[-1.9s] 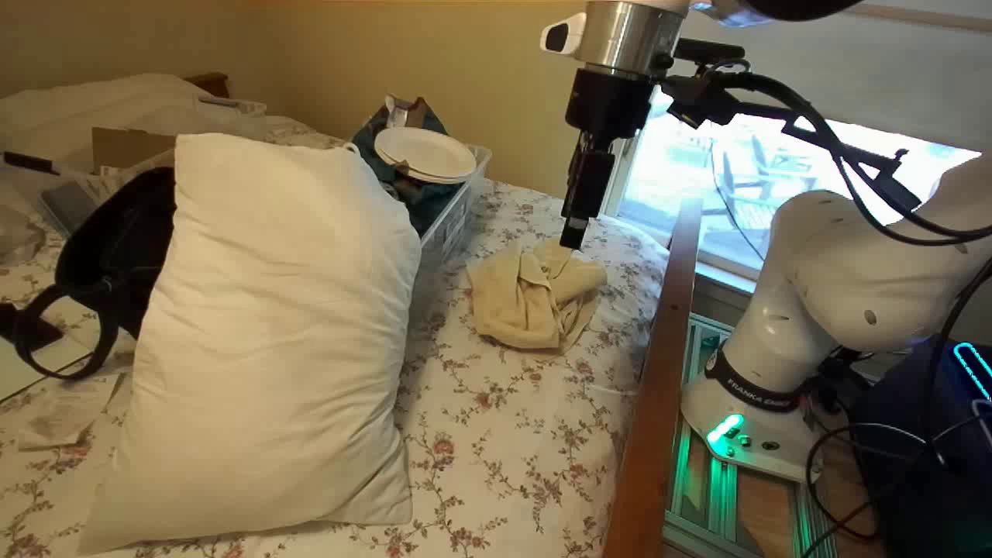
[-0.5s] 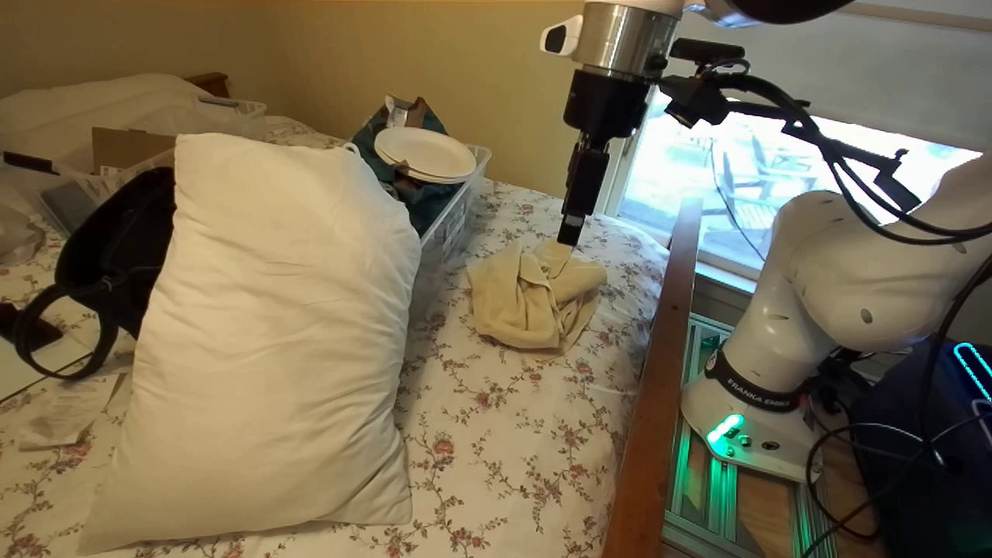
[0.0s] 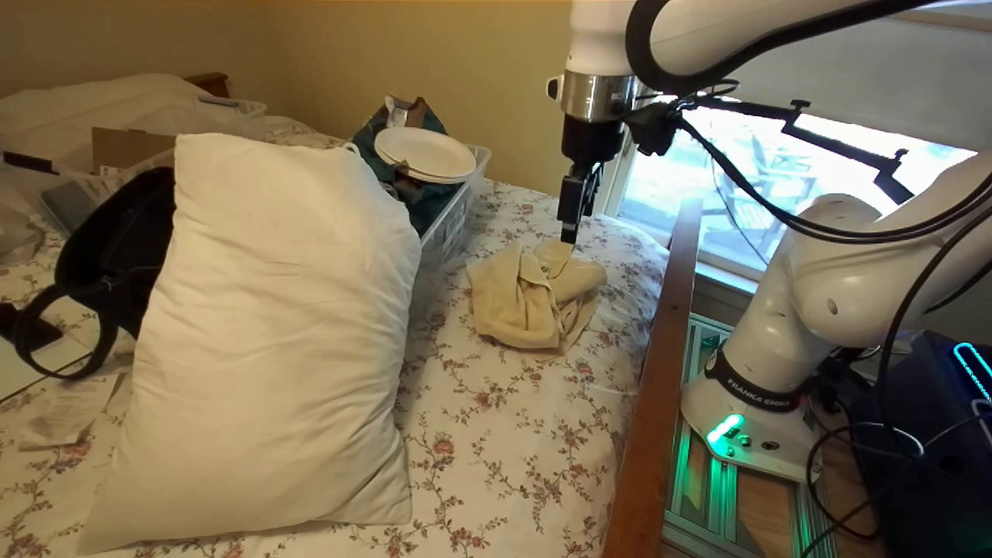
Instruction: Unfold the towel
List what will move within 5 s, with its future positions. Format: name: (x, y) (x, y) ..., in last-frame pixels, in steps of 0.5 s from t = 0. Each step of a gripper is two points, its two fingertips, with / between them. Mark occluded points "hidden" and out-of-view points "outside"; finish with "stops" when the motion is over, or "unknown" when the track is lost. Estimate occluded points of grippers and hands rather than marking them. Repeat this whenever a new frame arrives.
beige towel: (535, 298) (535, 298) (535, 298) (535, 298) (535, 298) (535, 298) (533, 298) (530, 298) (524, 299) (489, 312) (479, 346)
gripper: (584, 214)/(568, 240) (582, 215)/(560, 235) (580, 219)/(557, 237) (574, 223)/(549, 236) (564, 261)/(536, 271) (553, 274)/(530, 285) (539, 280)/(530, 286) (529, 278)/(527, 280) (495, 268)/(493, 269) (454, 286)/(453, 287) (451, 313)/(451, 315)

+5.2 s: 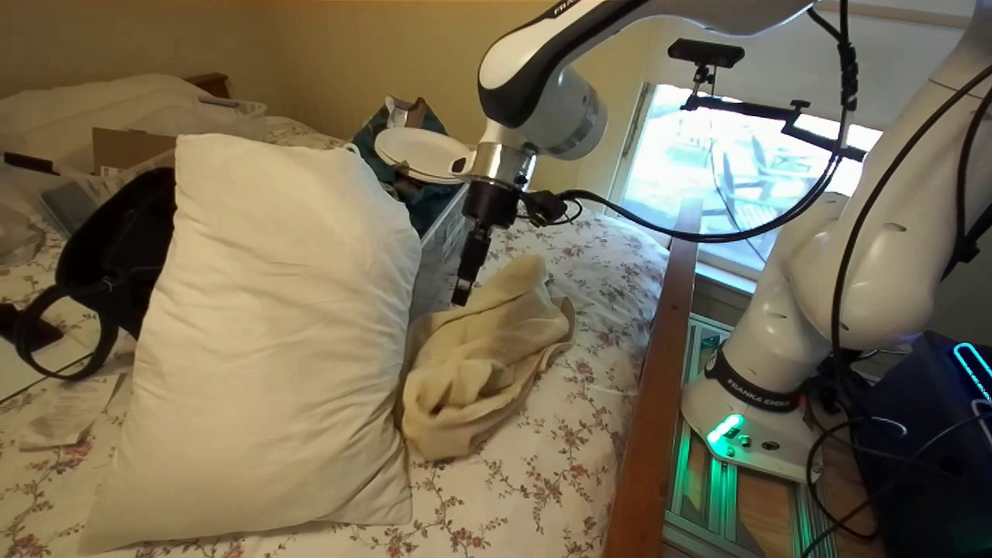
gripper: (462, 302)/(460, 305) (506, 257)/(495, 269) (551, 249)/(533, 266) (562, 248)/(538, 259) (543, 251)/(525, 254) (543, 269)/(541, 269) (529, 266)/(528, 266) (539, 263)/(525, 263) (539, 255)/(514, 248) (531, 259)/(508, 247) (527, 270)/(510, 261)

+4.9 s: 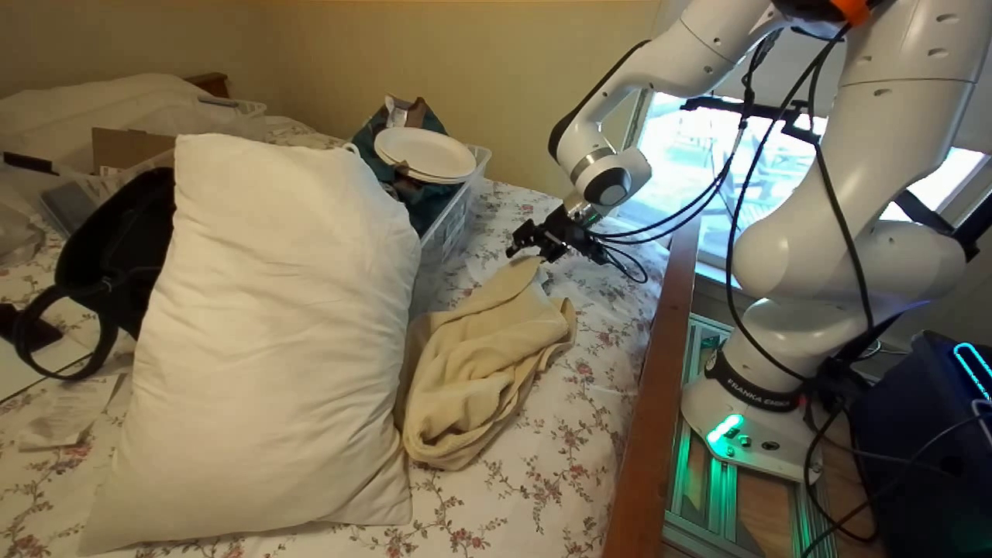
gripper: (529, 268)/(509, 257) (520, 271)/(512, 267) (511, 270)/(510, 269) (524, 267)/(522, 267) (523, 228)/(521, 229) (521, 214)/(520, 215) (510, 234)/(509, 235) (509, 267)/(508, 268) (470, 260)/(470, 262) (439, 249)/(440, 251) (432, 258)/(433, 259)

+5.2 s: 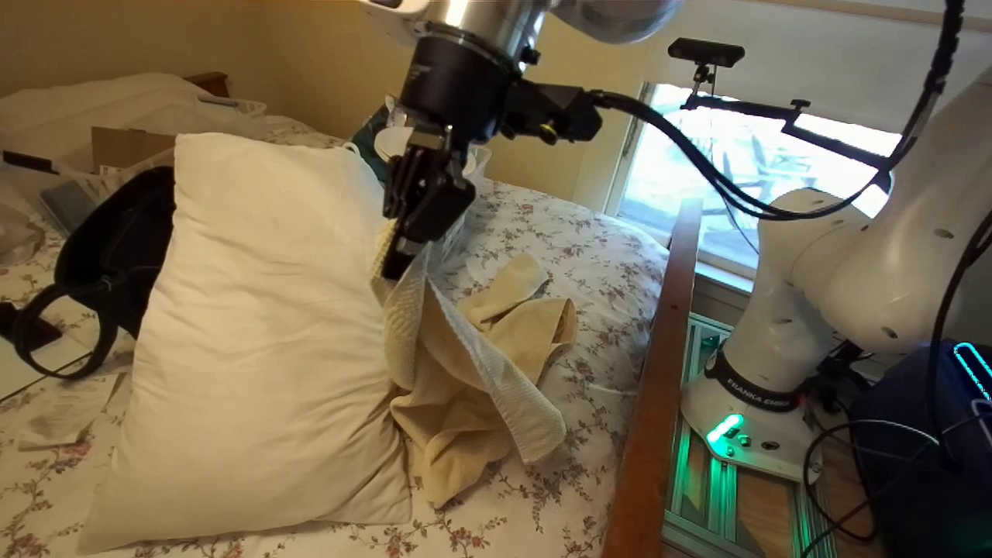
beige towel: (471, 374) (430, 391) (394, 407) (410, 437) (413, 444) stops
gripper: (394, 274)/(395, 276) (246, 330)/(248, 332) (122, 382)/(127, 388) (188, 347)/(209, 356) (290, 304)/(313, 302) (456, 306)/(480, 319) (458, 306)/(482, 319) (467, 279)/(478, 286) (502, 259)/(495, 259) (541, 239)/(525, 238) (569, 252)/(548, 250)

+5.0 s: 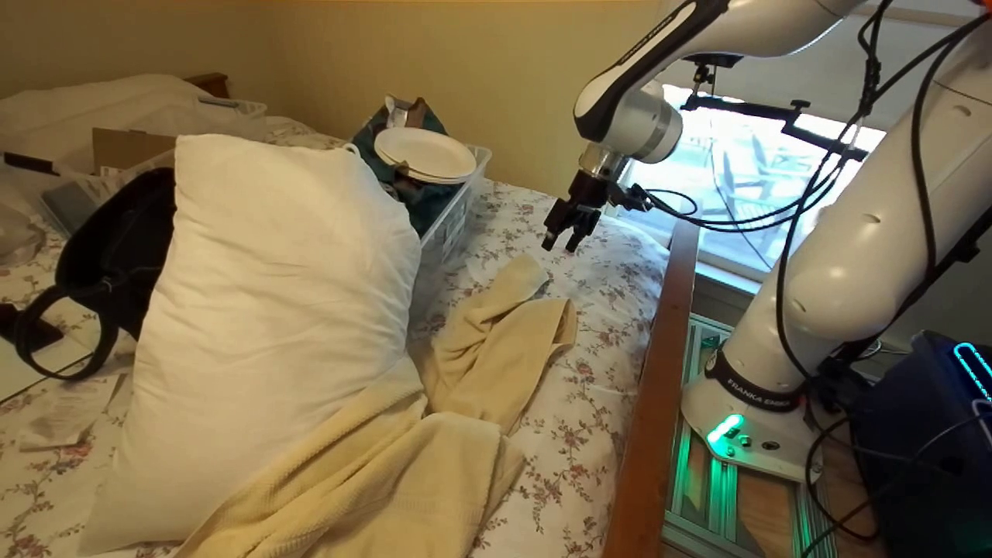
beige towel: (411, 445) (411, 445) (411, 445) (411, 445) (411, 445) (411, 446) (412, 443) (418, 432) (424, 420) (423, 421) (419, 428)
gripper: (569, 252)/(548, 250) (574, 262)/(550, 262) (575, 261)/(550, 259) (572, 263)/(542, 255) (562, 271)/(534, 257) (553, 283)/(541, 274) (543, 278)/(541, 276) (534, 242)/(533, 241) (524, 170)/(522, 168) (524, 107)/(521, 102) (551, 167)/(535, 152)

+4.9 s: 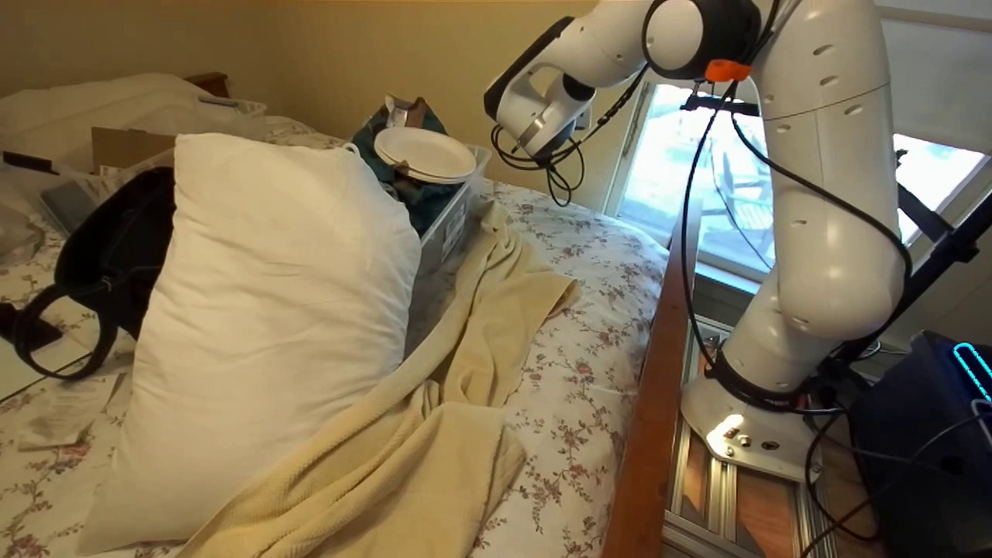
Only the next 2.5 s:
gripper: (537, 141)/(525, 128) (590, 217)/(564, 202) (591, 225)/(563, 211) (564, 225)/(538, 206) (552, 256)/(522, 239) (561, 251)/(529, 245)

